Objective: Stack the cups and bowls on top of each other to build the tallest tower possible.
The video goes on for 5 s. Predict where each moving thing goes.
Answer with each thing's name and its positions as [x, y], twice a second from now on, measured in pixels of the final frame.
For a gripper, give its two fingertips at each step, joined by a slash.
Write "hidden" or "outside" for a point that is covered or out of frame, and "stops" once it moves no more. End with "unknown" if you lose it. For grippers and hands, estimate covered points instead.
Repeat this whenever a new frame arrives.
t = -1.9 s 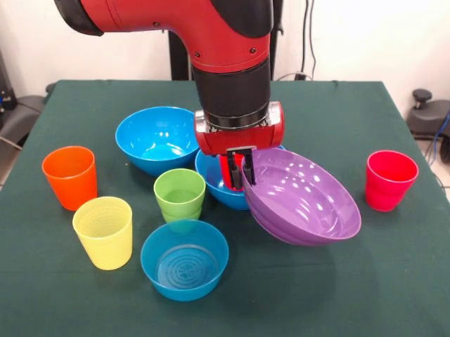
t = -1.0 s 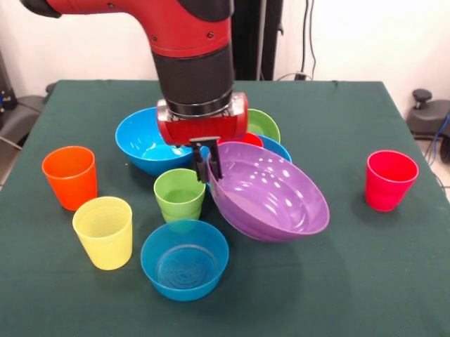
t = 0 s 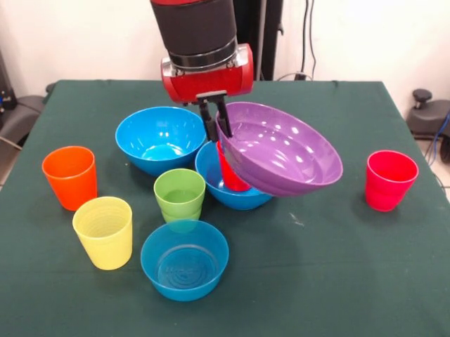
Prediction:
purple bowl: [279, 150] [277, 144] [264, 143] [276, 136] [285, 136] [279, 134] [283, 130] [295, 126] [302, 119] [299, 117] [286, 116]
gripper: [221, 141]/[221, 141] [222, 135]/[222, 135] [208, 134]/[208, 134] [220, 129]/[220, 129] [231, 131]/[231, 131] [227, 134]/[227, 134] [229, 129]/[229, 129] [243, 127]/[243, 127] [253, 124]/[253, 124] [252, 122]/[252, 122] [238, 120]/[238, 120]

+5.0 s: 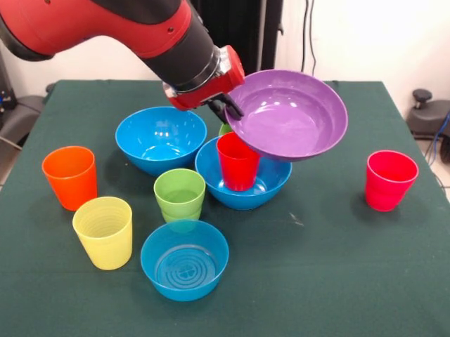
purple bowl: [286, 116] [280, 119] [270, 124] [258, 132] [253, 136] [247, 133] [233, 119] [223, 104] [237, 103] [245, 100] [250, 100]
gripper: [237, 120]/[237, 120] [229, 123]/[229, 123] [220, 126]/[220, 126] [208, 136]/[208, 136] [203, 137]/[203, 137] [199, 136]/[199, 136] [181, 123]/[181, 123] [175, 106]/[175, 106] [193, 109]/[193, 109] [202, 106]/[202, 106] [206, 107]/[206, 107]

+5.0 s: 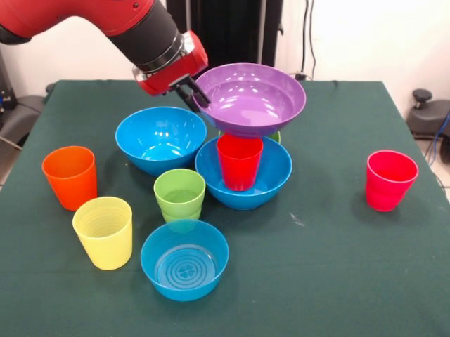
purple bowl: [250, 100] [254, 101] [257, 102] [256, 106] [253, 109] [252, 111] [251, 112] [244, 120] [239, 124] [238, 129] [236, 136]
gripper: [206, 107]/[206, 107] [212, 109]/[212, 109] [215, 111]/[215, 111] [215, 113]/[215, 113] [209, 117]/[209, 117] [209, 118]/[209, 118] [208, 120]/[208, 120] [199, 126]/[199, 126] [194, 129]/[194, 129] [192, 132]/[192, 132] [190, 141]/[190, 141]

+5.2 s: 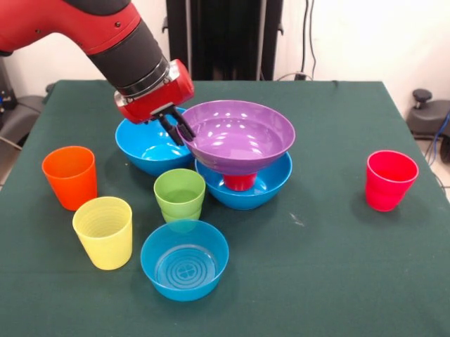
purple bowl: [236, 138] [240, 136] [249, 128] [253, 125] [254, 124] [253, 124] [252, 125] [248, 129] stops
gripper: [191, 141]/[191, 141] [195, 140]/[195, 140] [205, 133]/[205, 133] [210, 130]/[210, 130] [212, 131]/[212, 131] [211, 131]/[211, 131] [209, 132]/[209, 132] [205, 136]/[205, 136] [202, 138]/[202, 138] stops

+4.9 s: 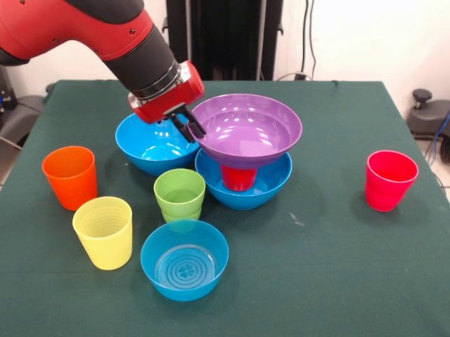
gripper: [202, 138]/[202, 138] [206, 136]/[197, 140] [212, 132]/[190, 144] [209, 131]/[186, 142] [192, 117]/[168, 129] [191, 106]/[165, 117] [179, 140]/[151, 150] [145, 163]/[113, 170] [129, 163]/[95, 168] [113, 173]/[80, 176] [105, 178]/[73, 180]

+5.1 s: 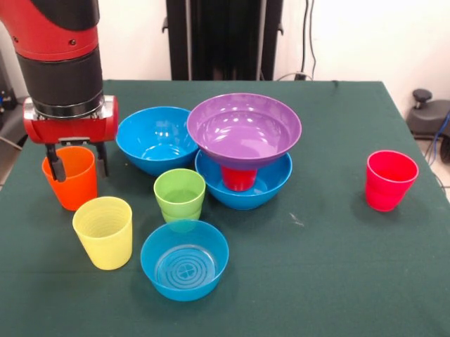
gripper: [104, 178]/[72, 180] [92, 170]/[61, 171] [88, 165]/[58, 165] [96, 166]/[66, 167] [108, 163]/[79, 164] [118, 162]/[90, 164] [125, 175]/[98, 178] [124, 177]/[96, 180] [121, 173]/[94, 175] [117, 162]/[88, 164] [119, 167]/[92, 169]

